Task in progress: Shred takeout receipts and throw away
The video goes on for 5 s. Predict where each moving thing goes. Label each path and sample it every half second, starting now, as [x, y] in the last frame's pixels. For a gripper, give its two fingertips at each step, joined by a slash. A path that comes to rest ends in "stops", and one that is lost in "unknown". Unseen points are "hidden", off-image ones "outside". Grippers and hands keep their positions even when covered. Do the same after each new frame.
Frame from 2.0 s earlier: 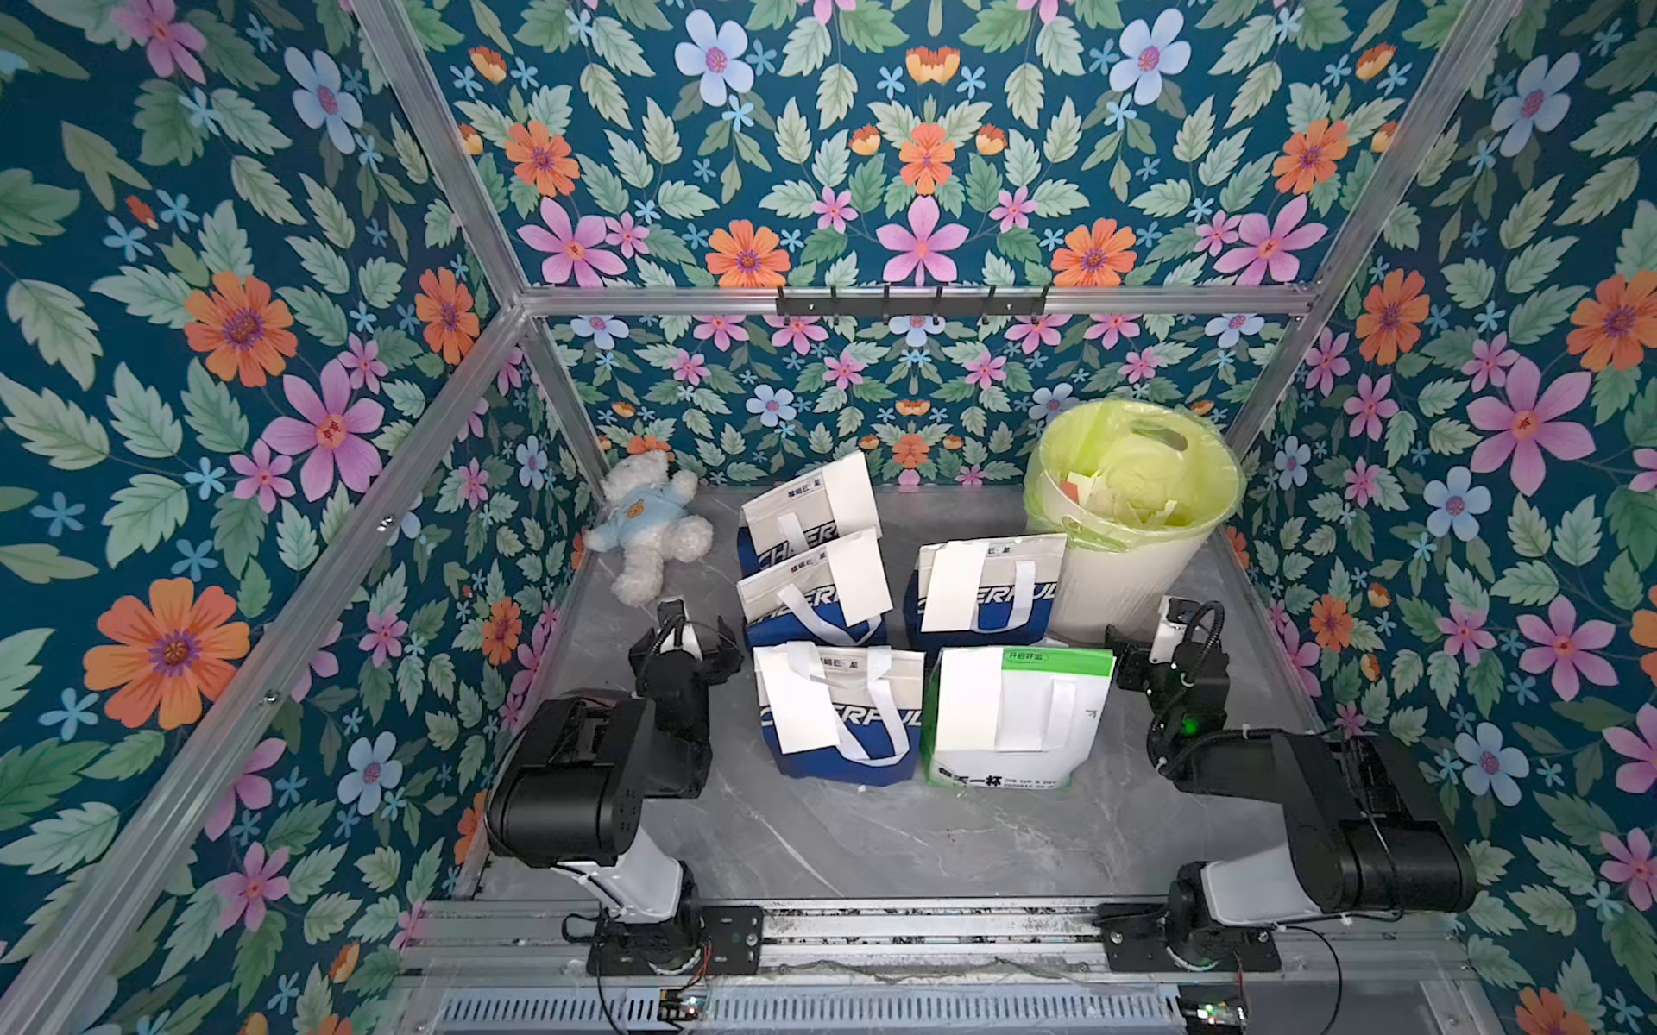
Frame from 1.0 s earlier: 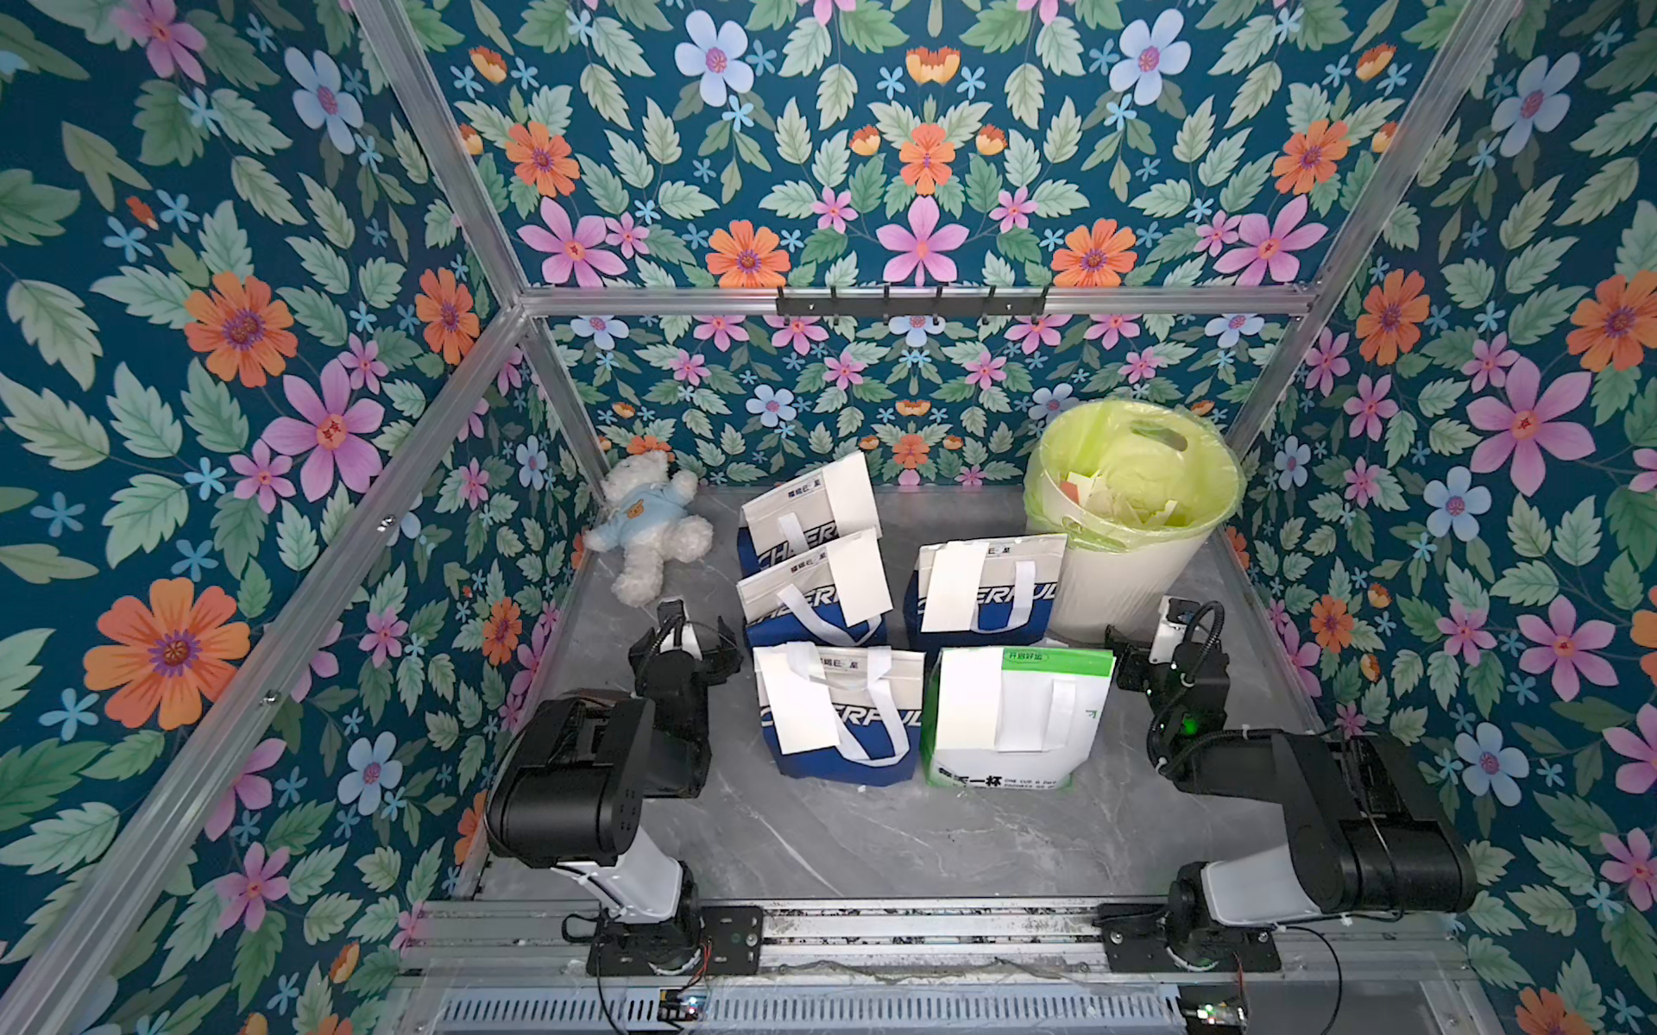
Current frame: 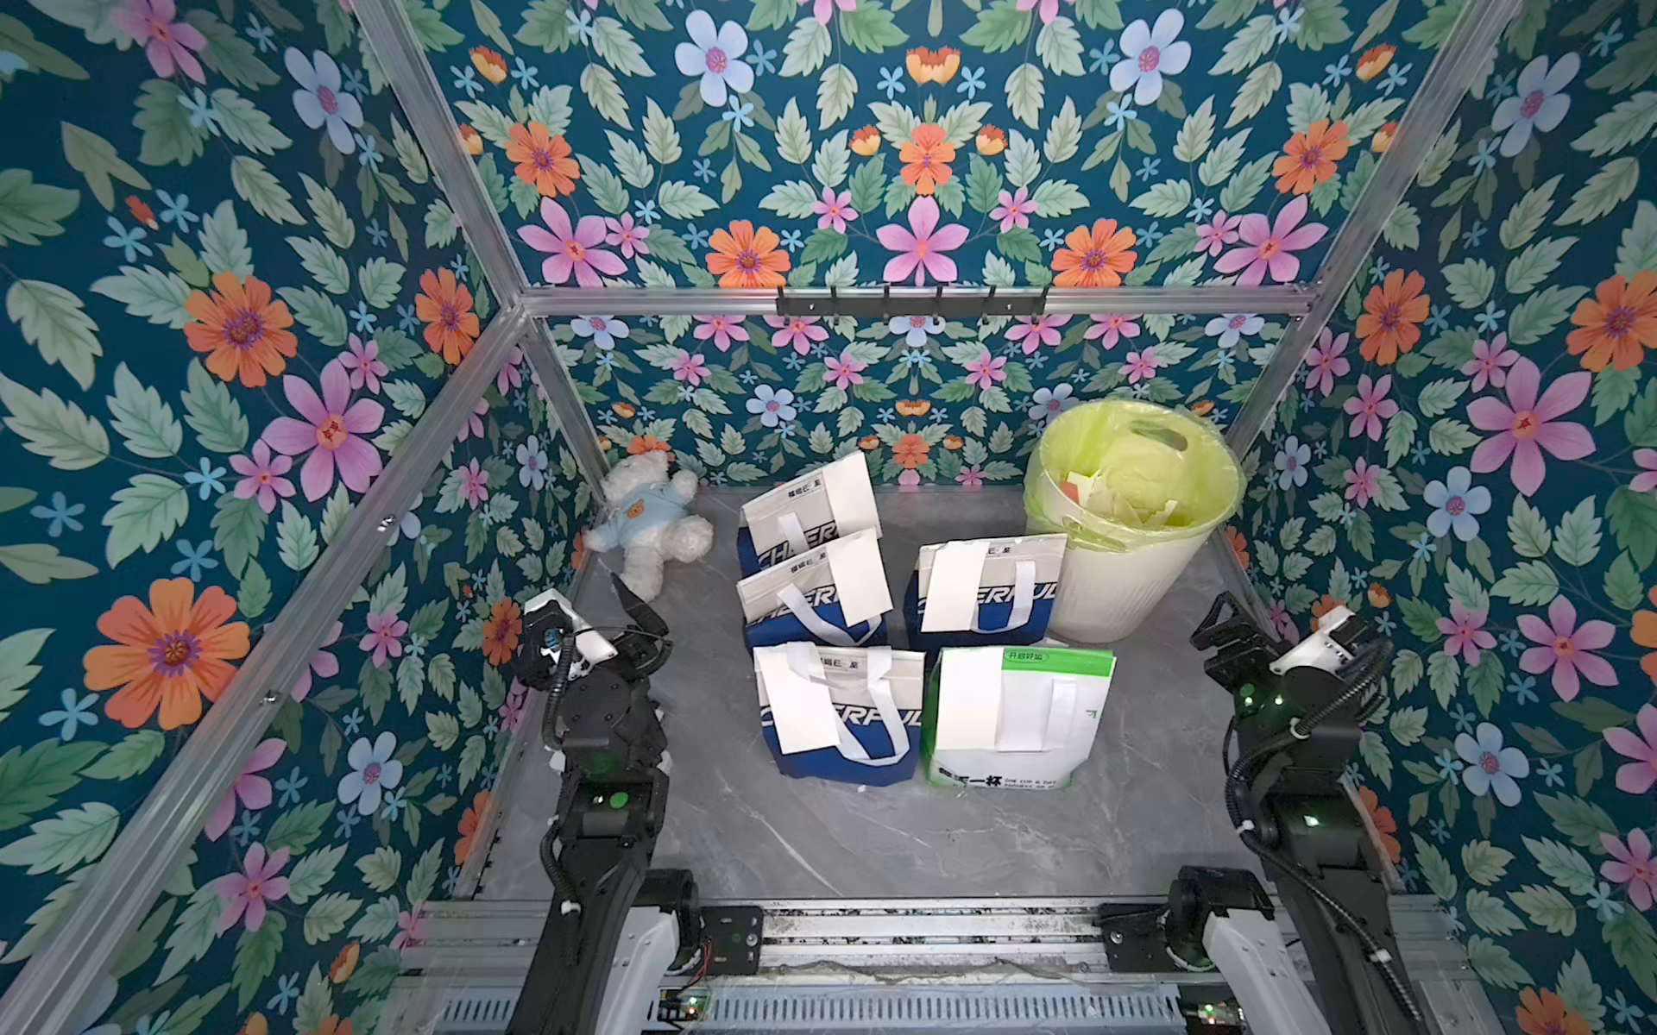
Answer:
bin with green liner: [1129, 520] [1129, 520] [1129, 520] [1129, 520] [1129, 520] [1122, 525] [1109, 526] [1108, 529] [1121, 536] [1161, 583] [1200, 638]
blue and white takeout bag: [984, 595] [984, 595] [984, 595] [984, 595] [984, 595] [977, 600] [950, 621] stops
robot's left gripper: [539, 619]/[615, 578] [627, 640]/[699, 625] [647, 660]/[716, 649] [655, 661]/[723, 653] [659, 662]/[727, 654] stops
robot's right gripper: [1221, 596]/[1275, 641] [1224, 519]/[1286, 574] [1196, 539]/[1247, 585] [1194, 502]/[1231, 551] [1180, 520]/[1210, 556] [1201, 535]/[1210, 544] [1210, 552]/[1216, 558] [1209, 540]/[1211, 543] [1231, 545]/[1233, 546] [1280, 605]/[1283, 607] [1325, 668]/[1329, 670]

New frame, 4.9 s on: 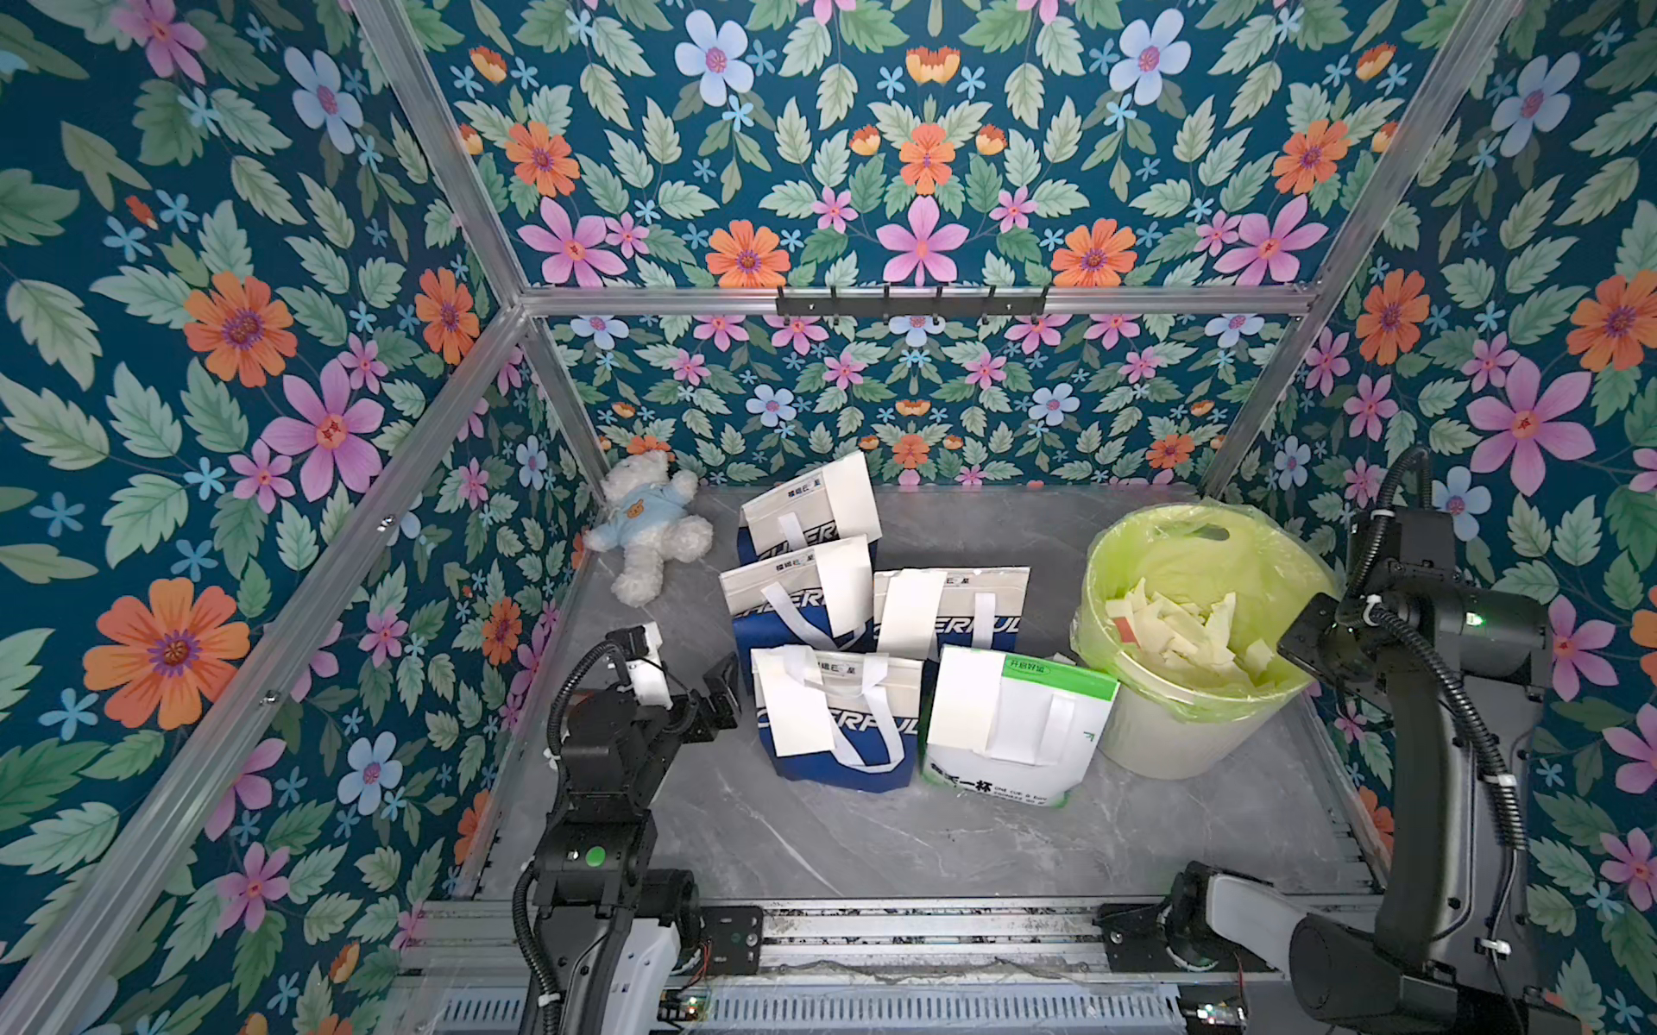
bin with green liner: [1199, 637] [1212, 647] [1219, 652] stops
robot's left gripper: [670, 664]/[737, 658] [676, 664]/[741, 661] [704, 662]/[764, 670] [750, 658]/[787, 669] [758, 638]/[779, 641] [754, 639]/[775, 640] [754, 646]/[775, 647] [755, 653]/[777, 654] [755, 653]/[777, 653] [750, 650]/[775, 650] [726, 632]/[781, 637]
robot's right gripper: [1322, 663]/[1325, 665] [1301, 667]/[1351, 701] [1281, 656]/[1360, 714] [1221, 575]/[1253, 603] [1023, 677]/[1051, 671] [836, 678]/[863, 667] [781, 608]/[805, 602] [792, 644]/[817, 633] [789, 653]/[813, 641] [818, 681]/[847, 672] [799, 682]/[833, 678]

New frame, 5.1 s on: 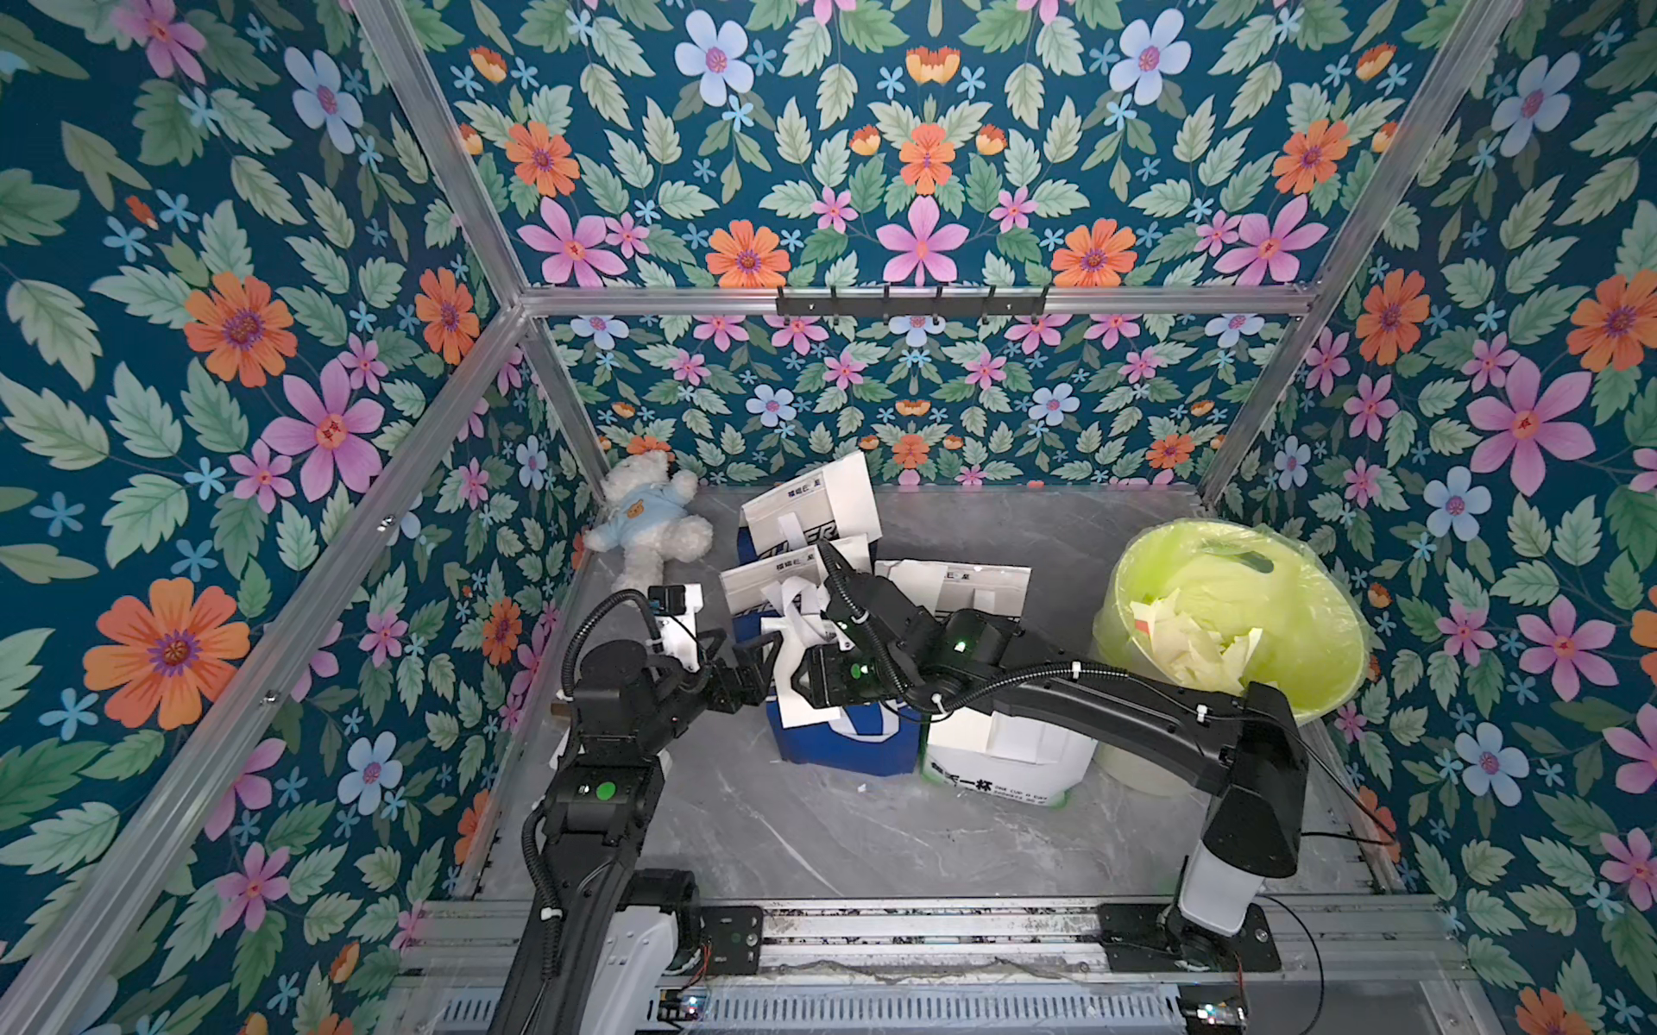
robot's left gripper: [727, 631]/[780, 636] [743, 633]/[781, 634] [752, 643]/[779, 643] [754, 649]/[780, 649] [756, 653]/[780, 653] [758, 656]/[779, 655] [758, 657]/[779, 657] [759, 660]/[780, 659] [761, 661]/[781, 661] [735, 650]/[788, 662] [755, 666]/[794, 706]
robot's right gripper: [796, 680]/[830, 676] [797, 658]/[831, 652] [796, 659]/[820, 655] [795, 653]/[817, 649] [803, 657]/[831, 653] [801, 654]/[828, 652] [799, 644]/[825, 641] [803, 648]/[819, 646] [791, 639]/[808, 637] [803, 633]/[804, 633] [822, 662]/[823, 661]

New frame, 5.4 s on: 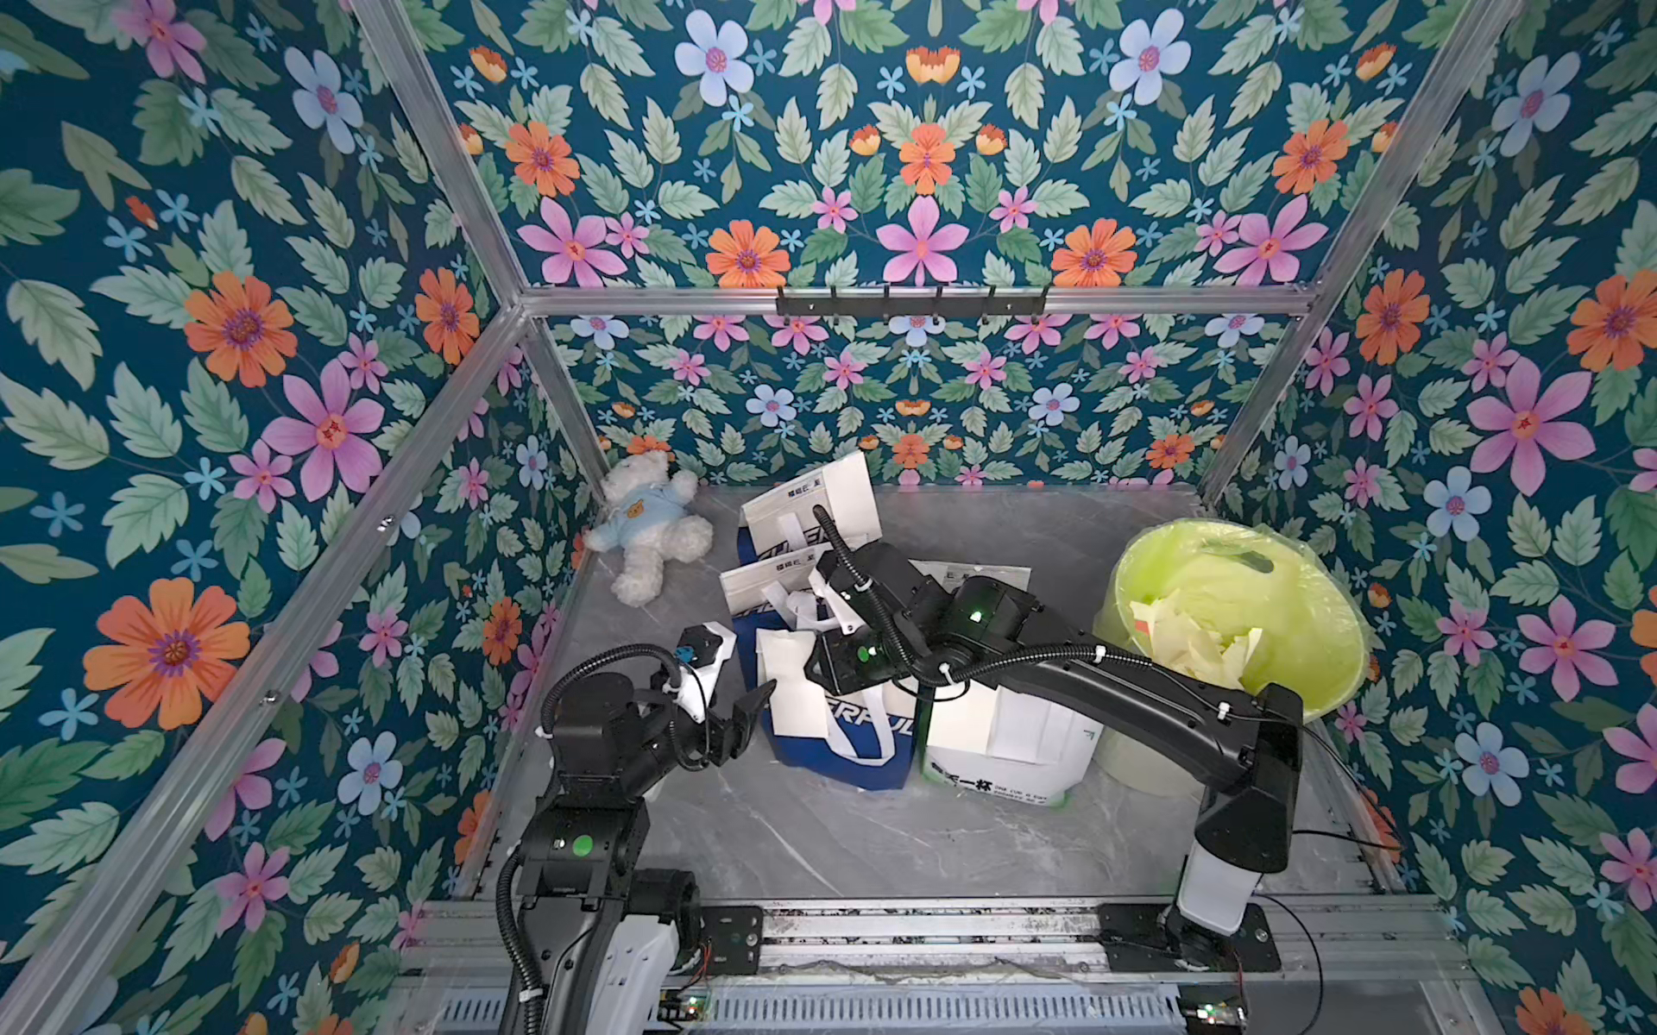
white paper receipt: [795, 686] [795, 675] [795, 664] [789, 657] [774, 657] [791, 662] [799, 664] [786, 661] [779, 660] [777, 655] [784, 670]
robot's left gripper: [735, 654]/[775, 683] [728, 609]/[761, 618] [741, 613]/[765, 620] [751, 628]/[773, 635] [754, 637]/[775, 645] [755, 642]/[775, 649] [755, 645]/[775, 652] [756, 640]/[775, 647] [758, 647]/[775, 654] [776, 647]/[777, 647] [782, 664]/[782, 664]
robot's right gripper: [808, 670]/[826, 665] [789, 648]/[814, 641] [794, 649]/[836, 640] [787, 639]/[812, 635] [780, 636]/[806, 631] [786, 640]/[821, 631] [791, 644]/[831, 634] [783, 640]/[819, 630] [773, 642]/[812, 633] [772, 643]/[816, 633] [769, 649]/[830, 639]

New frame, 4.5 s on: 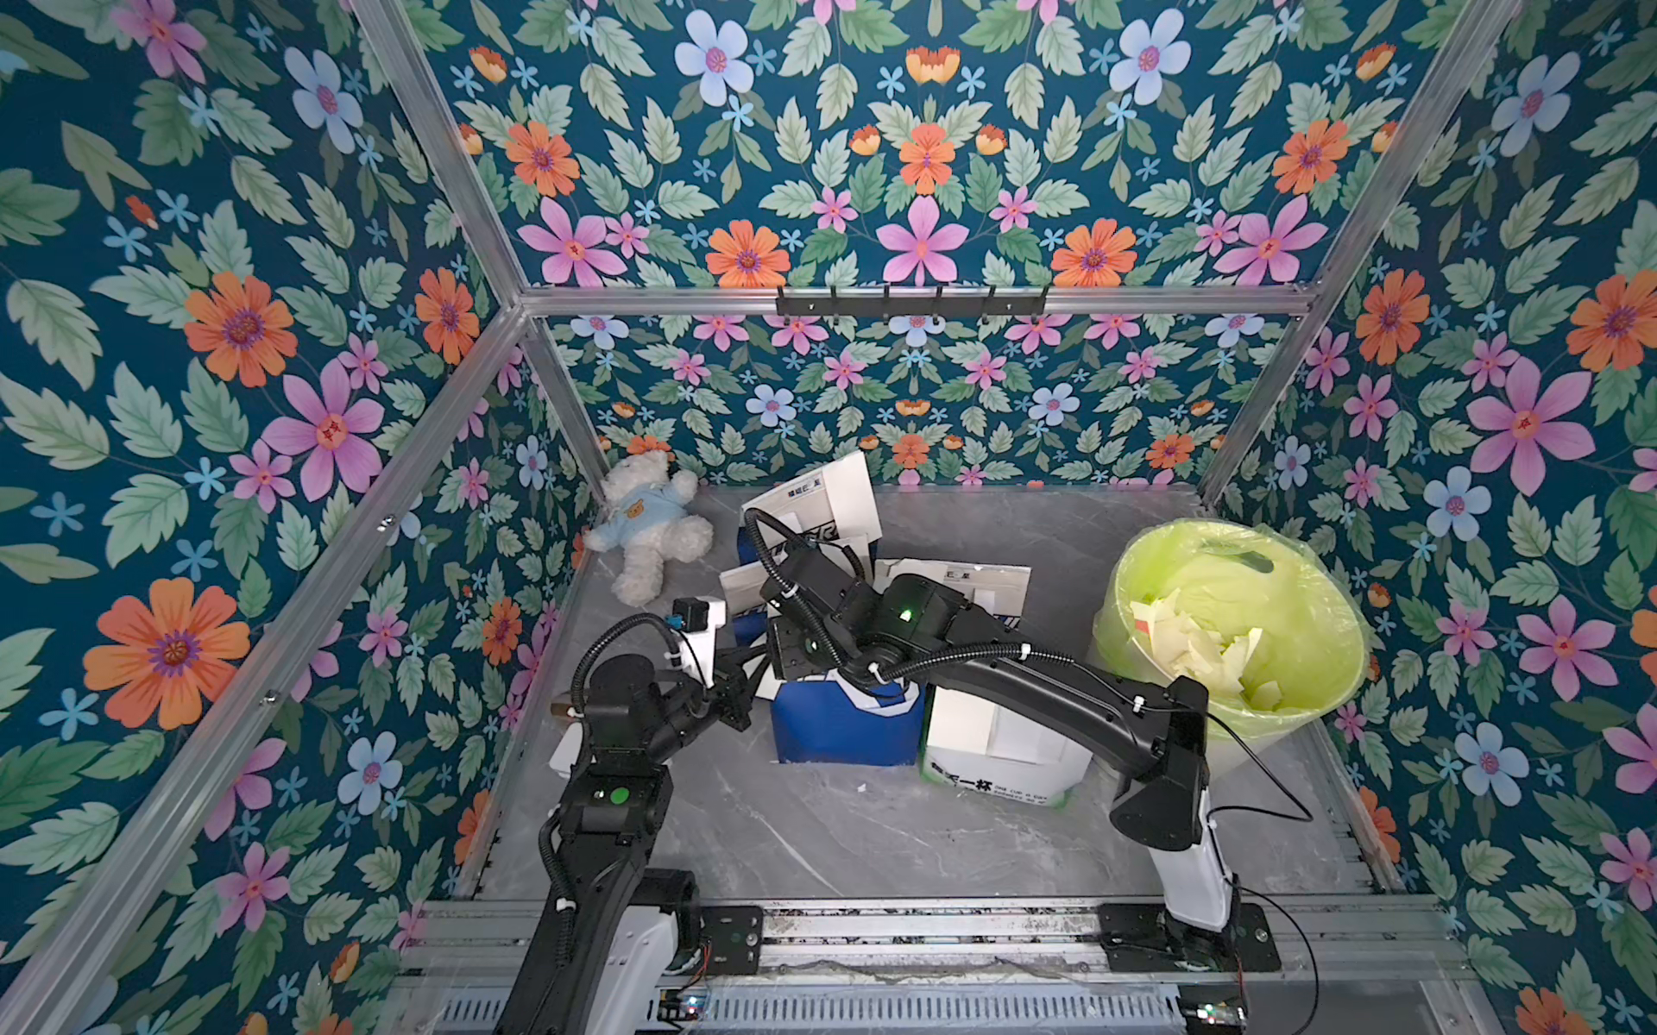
white paper receipt: [777, 655] [784, 670] [782, 688] [781, 691] [780, 693] [779, 693] [777, 691] [803, 676] [814, 669] [805, 671] [795, 657]
robot's left gripper: [776, 647]/[777, 647] [782, 664]/[782, 664] [781, 682]/[781, 682] [780, 684]/[780, 684] [780, 687]/[780, 687] [781, 688]/[781, 688] [780, 688]/[780, 688] [740, 662]/[791, 689] [765, 671]/[806, 713] [761, 650]/[804, 690] [797, 668]/[798, 670]
robot's right gripper: [772, 643]/[816, 633] [769, 649]/[830, 639] [793, 693]/[837, 688] [767, 697]/[804, 695] [781, 675]/[815, 674] [777, 681]/[812, 679] [769, 670]/[786, 668] [791, 643]/[792, 643] [820, 658]/[821, 658] [814, 667]/[815, 667] [792, 662]/[794, 662]

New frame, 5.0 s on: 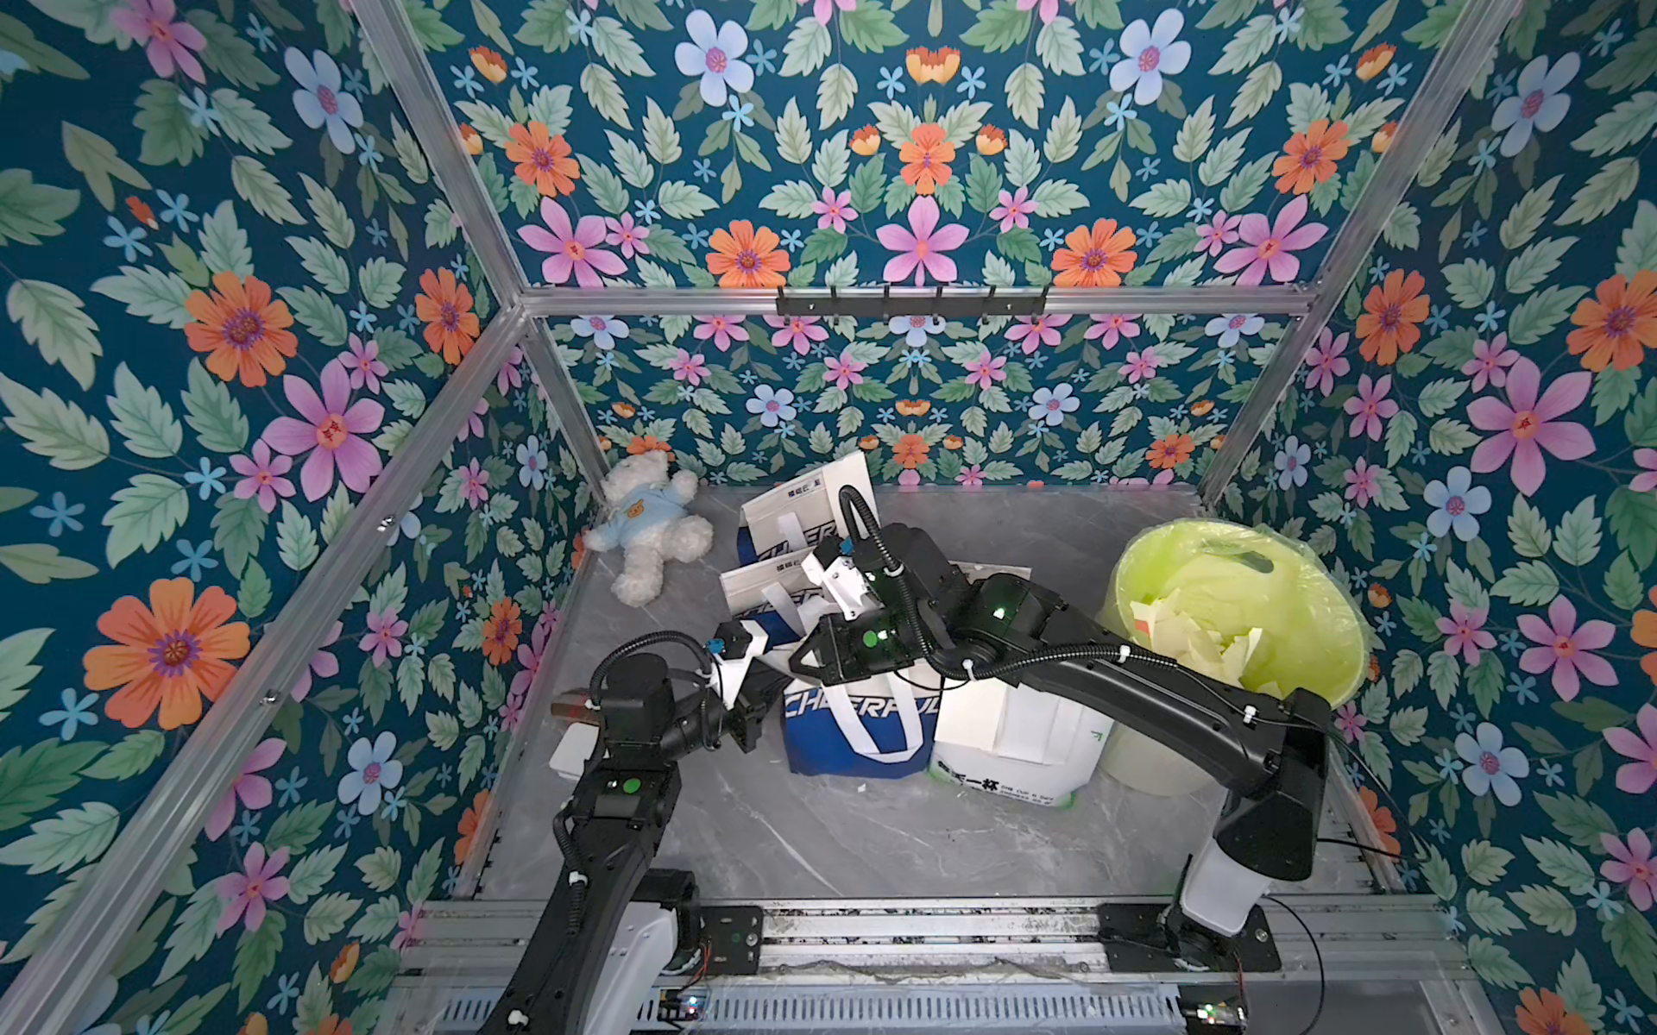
white paper receipt: [795, 657] [815, 646] [912, 648] [942, 665] [959, 674] [959, 670] [961, 667] [961, 666] [955, 654] stops
robot's left gripper: [797, 668]/[798, 670] [788, 664]/[788, 664] [729, 623]/[785, 653] [769, 561]/[809, 589] [916, 567]/[930, 599] [938, 588]/[945, 619] [924, 593]/[932, 638] [936, 592]/[939, 611] stops
robot's right gripper: [792, 662]/[794, 662] [800, 631]/[802, 631] [942, 634]/[944, 633] [994, 654]/[996, 652] [957, 659]/[957, 657] [956, 645]/[956, 643] [962, 639]/[963, 638] [955, 637]/[956, 636] [954, 633]/[958, 625] [958, 615]/[979, 590] [963, 607]/[993, 585]

